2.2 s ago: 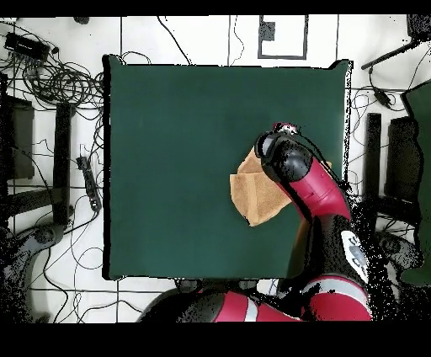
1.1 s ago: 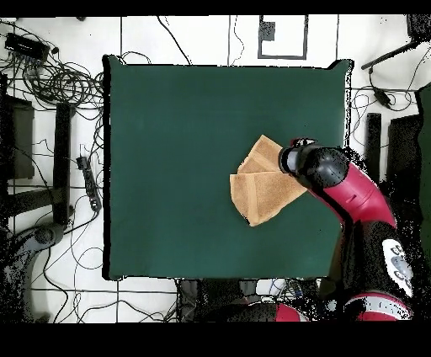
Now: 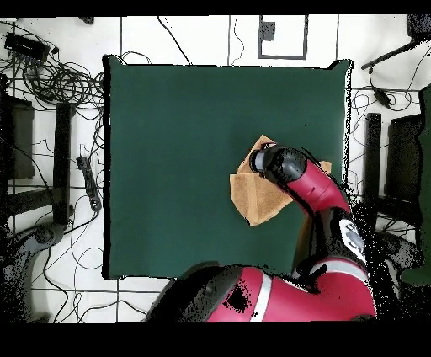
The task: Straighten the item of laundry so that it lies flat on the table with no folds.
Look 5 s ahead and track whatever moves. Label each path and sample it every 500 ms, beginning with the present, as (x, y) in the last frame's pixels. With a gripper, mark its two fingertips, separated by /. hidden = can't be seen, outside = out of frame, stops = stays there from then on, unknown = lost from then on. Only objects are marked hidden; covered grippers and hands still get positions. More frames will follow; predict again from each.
gripper: (267, 155)/(266, 167) (266, 150)/(265, 163) (266, 149)/(265, 161) (266, 148)/(264, 161) (266, 148)/(264, 161) (266, 148)/(264, 160) (266, 146)/(264, 159) (262, 145)/(261, 158) (255, 141)/(255, 154) (263, 134)/(262, 148) (273, 128)/(272, 141)

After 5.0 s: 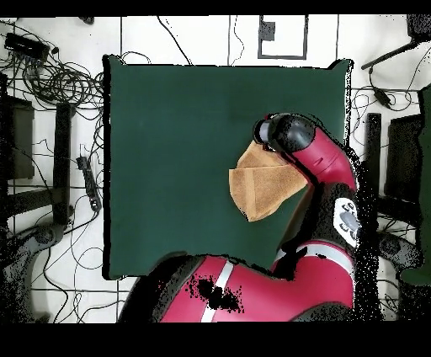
gripper: (273, 128)/(272, 142) (265, 126)/(263, 139) (261, 131)/(260, 144) (262, 131)/(260, 143) (261, 134)/(260, 141) (261, 136)/(261, 136) (261, 135)/(261, 135) (261, 134)/(261, 134) stops

